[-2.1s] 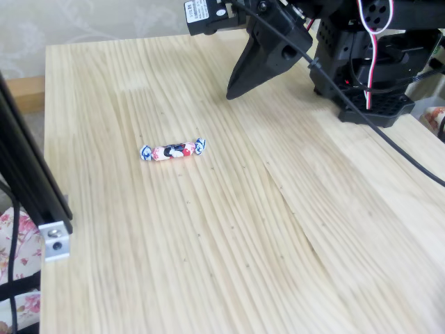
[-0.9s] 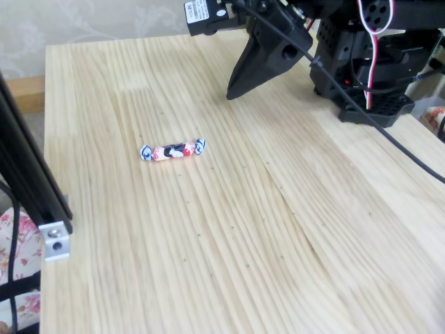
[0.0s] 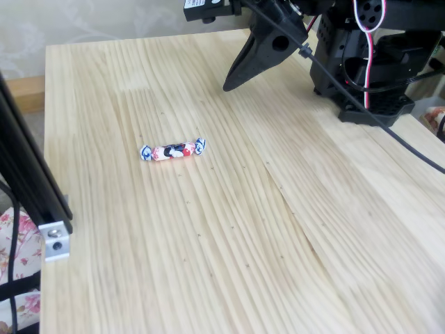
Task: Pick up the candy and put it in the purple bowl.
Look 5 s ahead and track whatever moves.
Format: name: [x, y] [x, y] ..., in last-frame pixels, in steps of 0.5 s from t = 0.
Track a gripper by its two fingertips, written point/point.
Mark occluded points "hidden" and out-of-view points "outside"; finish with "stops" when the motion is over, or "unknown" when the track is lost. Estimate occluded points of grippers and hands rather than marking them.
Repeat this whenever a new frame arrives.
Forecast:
wrapped candy: [173, 150] [173, 150] [173, 150] [173, 150] [173, 150] [173, 150] [173, 150] [173, 150] [173, 149] [173, 148] [180, 141]
black gripper: [225, 90]/[227, 83] [222, 87]/[223, 80] [218, 83]/[218, 76] [214, 80]/[214, 73] [206, 100]/[202, 88] [197, 120]/[189, 103] [189, 139]/[176, 117] [179, 154]/[164, 125] [178, 156]/[167, 131] [178, 157]/[170, 137] [185, 153]/[179, 135]

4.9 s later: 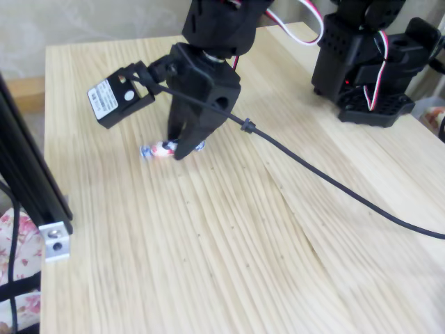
wrapped candy: [172, 148] [208, 117] [244, 86] hidden hidden hidden hidden hidden hidden hidden hidden
black gripper: [177, 159]/[172, 142] [216, 128]/[207, 108] [256, 98]/[242, 75] outside outside outside outside outside outside outside [233, 90]/[231, 83]

